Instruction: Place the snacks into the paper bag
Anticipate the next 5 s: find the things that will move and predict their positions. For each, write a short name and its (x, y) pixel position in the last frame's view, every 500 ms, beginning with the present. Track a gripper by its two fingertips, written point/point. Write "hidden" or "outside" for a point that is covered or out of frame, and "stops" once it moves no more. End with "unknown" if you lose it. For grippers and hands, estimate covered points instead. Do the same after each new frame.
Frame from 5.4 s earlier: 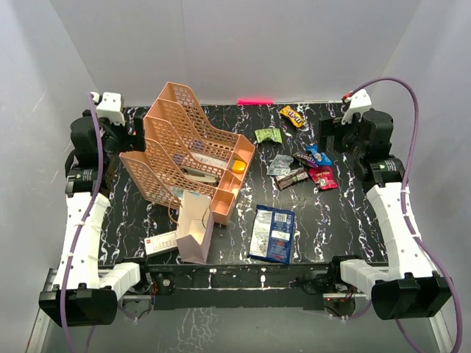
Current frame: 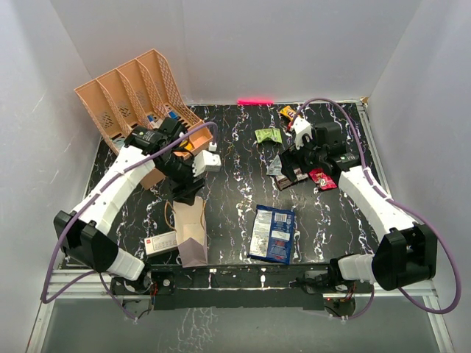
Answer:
lilac paper bag: (191, 231) (192, 222) (196, 197) (199, 189) (201, 186) stops
large dark blue snack pouch: (272, 234) (272, 234) (272, 234) (272, 234) (272, 234) (272, 234) (272, 233) (273, 233) (262, 194) (255, 160) (251, 131)
robot's left gripper: (192, 191)/(194, 204) (192, 196)/(193, 197) (203, 168)/(203, 169) (200, 158)/(201, 161) (201, 148)/(202, 158) (191, 126)/(201, 147) (183, 123)/(199, 147) (164, 134)/(185, 155) (160, 121)/(185, 140) (149, 109)/(178, 123) (139, 130)/(167, 135)
robot's right gripper: (282, 171)/(301, 157) (282, 171)/(302, 156) (284, 171)/(304, 157) (284, 174)/(304, 159) (282, 182)/(300, 166) (279, 217)/(288, 199) (280, 220)/(286, 207) (282, 217)/(283, 216) (276, 192)/(277, 191) (269, 158)/(270, 157) (272, 128)/(273, 127)

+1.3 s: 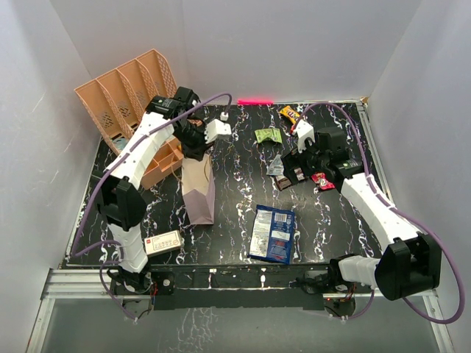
large dark blue snack pouch: (272, 234) (272, 234) (272, 234) (272, 234) (273, 233) (266, 207) (256, 170) (252, 140) (246, 114) (225, 121) (211, 128)
robot's left gripper: (202, 160)/(202, 161) (200, 154)/(202, 162) (195, 131)/(202, 151) (185, 122)/(200, 146) (169, 131)/(188, 153) (160, 131)/(184, 150) (155, 110)/(182, 126) (139, 118)/(168, 125) (142, 145)/(167, 149) (161, 147)/(179, 149) (172, 150)/(186, 150)
robot's right gripper: (284, 173)/(304, 158) (284, 175)/(303, 160) (280, 211)/(291, 192) (280, 221)/(287, 205) (282, 219)/(284, 214) (280, 204)/(280, 203) (269, 166)/(270, 165) (271, 135)/(272, 134) (268, 111)/(269, 110) (245, 114)/(245, 113) (233, 120)/(233, 119)

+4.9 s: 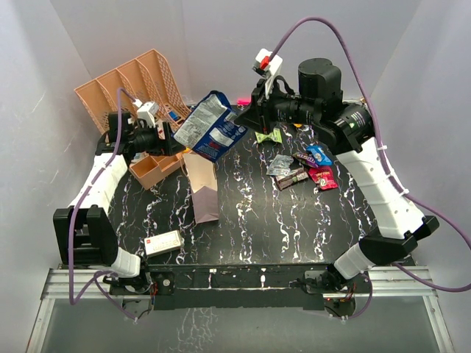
lilac paper bag: (202, 186) (202, 186) (203, 186) (206, 188) (210, 191) (212, 196) (213, 199) stops
large dark blue snack pouch: (210, 126) (211, 134) (212, 141) (215, 143) (218, 140) (214, 147) (221, 155) (226, 161) (223, 168) (218, 177) (212, 185)
robot's left gripper: (170, 146)/(185, 147) (173, 159)/(187, 160) (166, 149)/(183, 150) (184, 148)/(197, 151) (184, 153)/(196, 157) (180, 159)/(193, 164) (179, 163)/(192, 170) (178, 162)/(190, 170) (177, 163)/(190, 171) (175, 161)/(189, 169) (173, 161)/(187, 169)
robot's right gripper: (234, 120)/(235, 118) (229, 127)/(230, 126) (230, 134)/(231, 133) (231, 137)/(232, 136) (235, 133)/(236, 132) (231, 139)/(232, 138) (237, 148)/(238, 147) (239, 154)/(240, 153) (237, 158)/(238, 156) (228, 168)/(229, 167) (220, 175)/(221, 174)

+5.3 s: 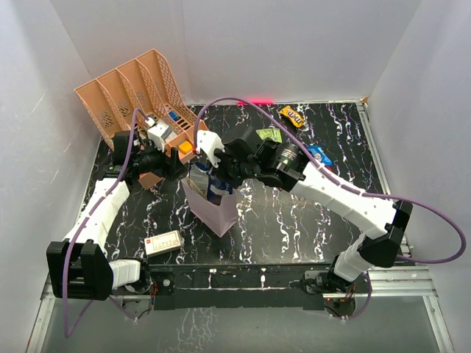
large dark blue snack pouch: (210, 188) (210, 193) (210, 195) (211, 198) stops
robot's left gripper: (172, 161)/(187, 168) (172, 160)/(187, 168) (172, 160)/(186, 168) (171, 161)/(186, 169) (170, 158)/(186, 168) (163, 144)/(182, 154) (163, 150)/(182, 160) (164, 154)/(182, 165) (165, 155)/(183, 165) (165, 156)/(183, 167) (166, 143)/(183, 156)
robot's right gripper: (218, 178)/(218, 176) (216, 184)/(217, 183) (215, 185)/(216, 184) (215, 189)/(216, 187) (214, 186)/(215, 183) (253, 147)/(255, 143) (294, 154)/(311, 146) (317, 153)/(335, 151) (319, 156)/(328, 156) (321, 157)/(322, 157) (323, 149)/(324, 149)

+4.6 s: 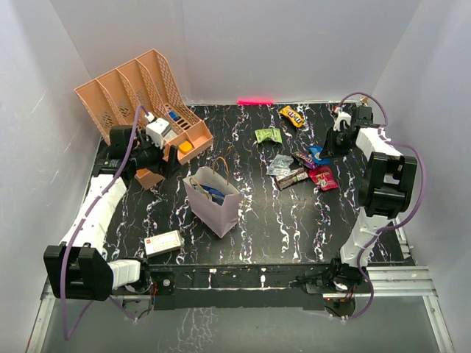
lilac paper bag: (213, 201) (213, 201) (213, 201) (211, 195) (209, 184) (207, 173) (206, 169) (206, 169) (205, 169) stops
large dark blue snack pouch: (211, 199) (211, 199) (211, 199) (210, 192) (207, 180) (205, 168) (204, 164) (204, 164) (203, 163) stops
small bright blue snack packet: (319, 154) (320, 149) (321, 143) (315, 141) (304, 140) (293, 139) (268, 140) (236, 144) (205, 150) (204, 146) (204, 141)
robot's left gripper: (164, 155)/(182, 166) (177, 148)/(191, 160) (196, 166)/(205, 175) (202, 171)/(204, 173) (202, 157)/(203, 157) (201, 140)/(202, 141) (200, 135)/(202, 137) (189, 121)/(199, 129) (146, 114)/(167, 121) (137, 116)/(160, 123) (143, 120)/(164, 127)
robot's right gripper: (321, 157)/(322, 157) (324, 144)/(325, 144) (323, 144)/(325, 144) (322, 147)/(324, 147) (322, 147)/(323, 147) (303, 144)/(304, 144) (277, 145)/(278, 144) (247, 148)/(248, 147) (213, 156)/(213, 155) (212, 158)/(212, 157) (213, 144)/(214, 143)

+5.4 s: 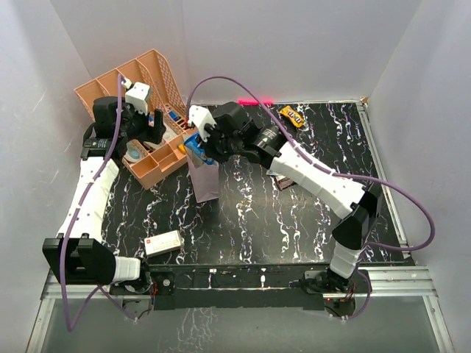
robot's right gripper: (207, 154)/(208, 153) (209, 155)/(209, 154) (206, 153)/(207, 152) (206, 152)/(207, 151) (207, 153)/(207, 152) (205, 156)/(205, 154) (205, 158)/(207, 155) (205, 160)/(208, 155) (201, 160)/(206, 152) (199, 164)/(207, 149) (244, 154)/(255, 139)

